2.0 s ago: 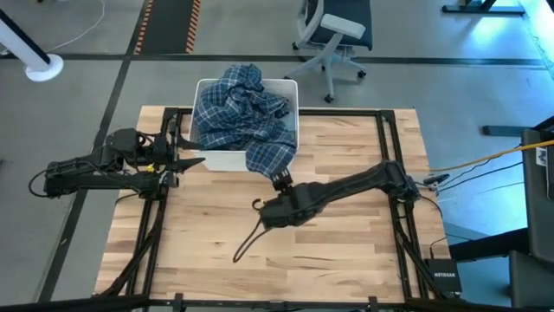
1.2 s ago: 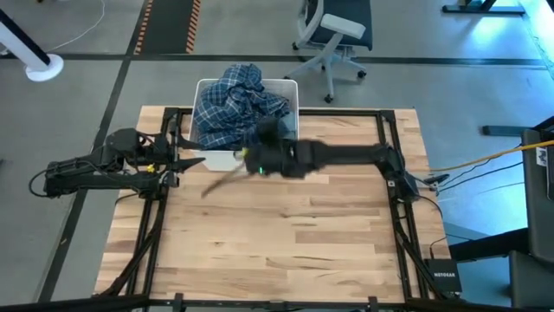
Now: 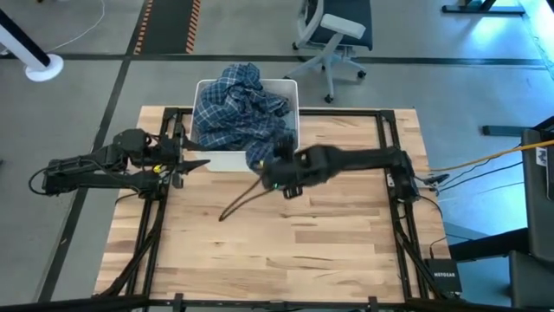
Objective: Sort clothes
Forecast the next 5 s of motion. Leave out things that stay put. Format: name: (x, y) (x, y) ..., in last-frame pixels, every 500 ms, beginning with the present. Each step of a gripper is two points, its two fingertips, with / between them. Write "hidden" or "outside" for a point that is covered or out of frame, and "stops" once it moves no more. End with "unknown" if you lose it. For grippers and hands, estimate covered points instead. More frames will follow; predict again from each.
robot's left gripper: (211, 150)/(211, 161) (211, 150)/(211, 160) (211, 149)/(211, 160) (212, 150)/(211, 161) (212, 151)/(212, 161) (220, 155)/(220, 165) (218, 158)/(217, 168) (212, 167)/(211, 170) (200, 185)/(200, 185) (213, 181)/(213, 181) (212, 183)/(212, 183)
robot's right gripper: (278, 166)/(275, 152) (283, 182)/(280, 170) (255, 153)/(253, 142) (261, 125)/(262, 112) (287, 157)/(286, 142) (312, 167)/(312, 154) (303, 187)/(303, 173) (313, 200)/(314, 187) (316, 193)/(316, 190) (313, 187)/(313, 187) (328, 176)/(328, 175)

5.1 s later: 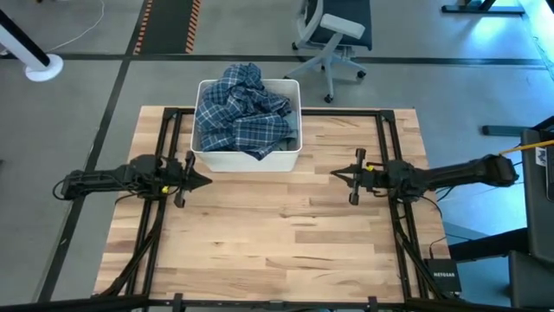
robot's right gripper: (330, 175)/(330, 173) (337, 174)/(337, 172) (340, 169)/(341, 168) stops

